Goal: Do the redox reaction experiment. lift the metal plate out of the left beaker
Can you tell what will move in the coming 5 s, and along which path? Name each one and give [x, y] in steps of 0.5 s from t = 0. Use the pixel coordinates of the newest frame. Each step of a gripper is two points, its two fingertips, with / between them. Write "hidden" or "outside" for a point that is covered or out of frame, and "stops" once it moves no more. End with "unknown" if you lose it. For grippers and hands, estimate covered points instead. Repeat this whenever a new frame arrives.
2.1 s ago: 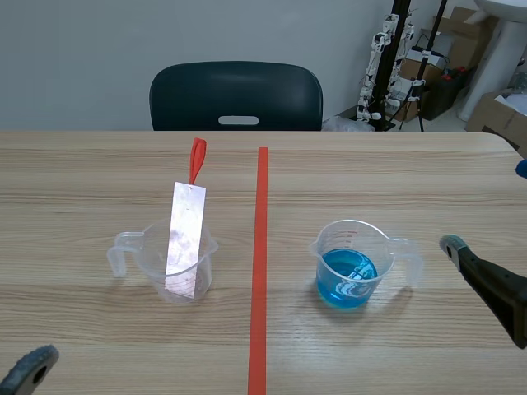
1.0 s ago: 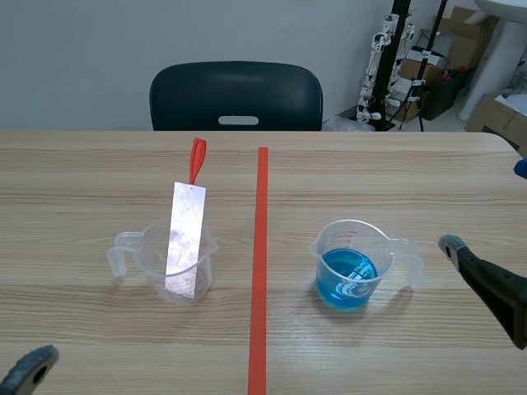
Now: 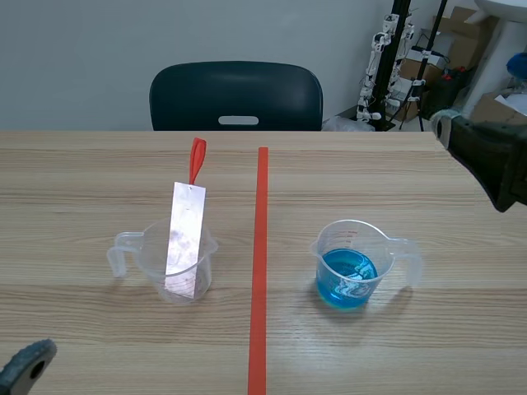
robot's left gripper: outside/[18, 326] outside/[17, 324] outside/[9, 350] outside outside outside outside outside/[17, 379] outside/[27, 387] stops
robot's right gripper: [444, 115]/[514, 63] [351, 135]/[408, 94] [301, 170]/[350, 135] [260, 183]/[306, 154] [216, 192]/[261, 161] [173, 196]/[221, 166] [154, 195]/[206, 168] [164, 202]/[204, 182] [174, 198]/[196, 187] [182, 193]/[188, 190] [177, 193]/[179, 192]

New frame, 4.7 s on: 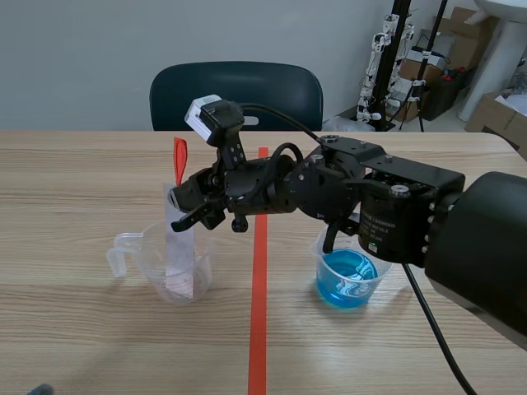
metal plate with red loop: [179, 235] [176, 235] [169, 239] [168, 232] [166, 225] [154, 211] [133, 180] [141, 113] [145, 119] [147, 123] [147, 124]
robot's right gripper: [179, 192]/[180, 191] [173, 196]/[175, 195] [158, 206]/[158, 205] [154, 195]/[154, 194] [154, 195]/[154, 194] [140, 181]/[140, 181] [120, 139]/[121, 139] [128, 62]/[129, 62] [130, 69]/[131, 68] stops

